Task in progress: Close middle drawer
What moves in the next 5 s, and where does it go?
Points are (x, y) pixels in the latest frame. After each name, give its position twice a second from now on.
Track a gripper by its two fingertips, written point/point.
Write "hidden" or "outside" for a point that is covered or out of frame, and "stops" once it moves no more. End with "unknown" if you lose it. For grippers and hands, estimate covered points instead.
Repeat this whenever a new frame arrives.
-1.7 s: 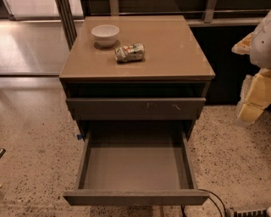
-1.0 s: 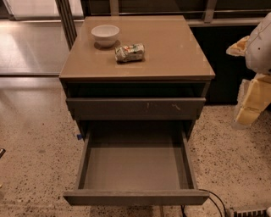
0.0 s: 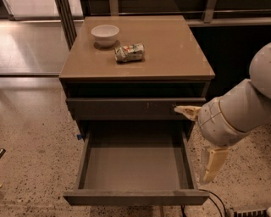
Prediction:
robot gripper: (174, 109)/(203, 183) (160, 129)/(196, 202) (155, 136)/(194, 208) (145, 147)/(185, 214) (133, 162)/(172, 215) (123, 176)/(159, 215) (119, 193)/(143, 215) (120, 210)/(128, 215) (121, 211)/(125, 215) (121, 210)/(124, 213) (120, 209)/(124, 211)

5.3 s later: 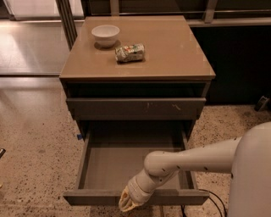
gray drawer: (136, 165) (136, 164) (136, 164) (136, 164) (136, 163) (136, 162) (135, 160) (136, 158) (136, 156) (135, 155) (135, 153)
robot gripper: (120, 208)/(123, 211) (120, 207)/(123, 210) (121, 208)/(124, 211) (124, 207)/(127, 210) (129, 205)/(131, 208) (132, 203)/(135, 206) (134, 201)/(136, 204) (136, 198)/(138, 201) (140, 195)/(142, 197) (146, 190)/(148, 193) (154, 186)/(156, 188)

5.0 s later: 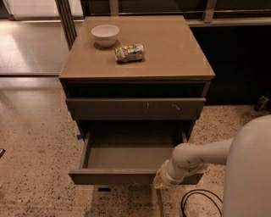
gray drawer: (135, 153) (135, 153) (135, 152) (135, 149) (135, 145) (135, 143) (135, 139) (135, 137) (135, 136) (134, 134) (134, 133)
robot gripper: (154, 186)/(156, 188) (154, 185)/(156, 188) (156, 181)/(158, 183) (161, 174)/(163, 176) (168, 167)/(170, 170) (172, 161)/(174, 163) (174, 156)/(175, 158) (174, 153)/(176, 156) (175, 150)/(177, 152) (176, 145)/(178, 147) (177, 141)/(178, 143)

